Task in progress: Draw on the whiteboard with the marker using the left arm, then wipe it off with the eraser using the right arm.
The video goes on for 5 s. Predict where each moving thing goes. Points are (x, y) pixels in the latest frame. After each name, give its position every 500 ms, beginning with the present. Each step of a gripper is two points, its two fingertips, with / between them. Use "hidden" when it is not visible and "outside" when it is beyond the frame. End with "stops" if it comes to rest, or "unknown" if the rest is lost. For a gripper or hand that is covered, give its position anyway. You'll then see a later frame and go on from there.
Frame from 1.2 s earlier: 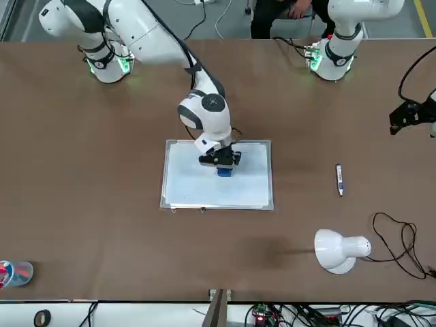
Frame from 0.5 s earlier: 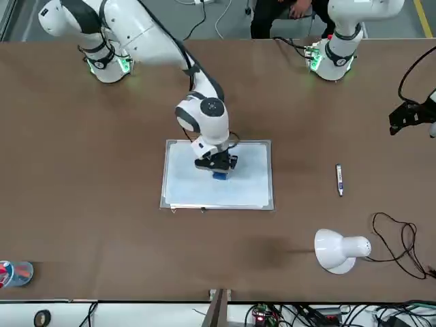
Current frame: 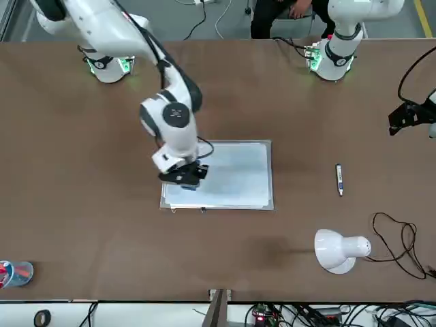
blue eraser: (191, 175) (140, 177) (99, 178) (78, 177) (69, 179) (73, 182) (77, 185) (79, 187) stops
left gripper: (183, 174)/(201, 175) (131, 176)/(149, 176) (90, 176)/(108, 176) (70, 176)/(88, 176) (60, 178)/(78, 178) (64, 181)/(82, 181) (69, 183)/(86, 184) (70, 184)/(88, 185) (69, 185)/(89, 185) (69, 184)/(90, 185) (60, 179)/(79, 182)

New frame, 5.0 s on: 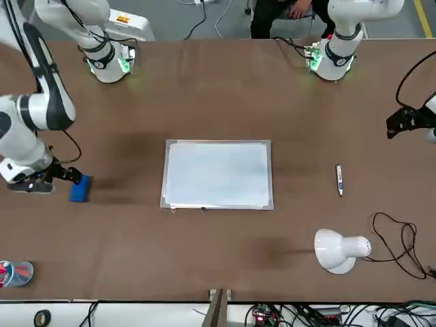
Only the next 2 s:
left gripper: (60, 179)/(79, 182) (46, 170)/(64, 174) (13, 162)/(30, 166) (0, 146)/(16, 151) (14, 141)/(24, 145)

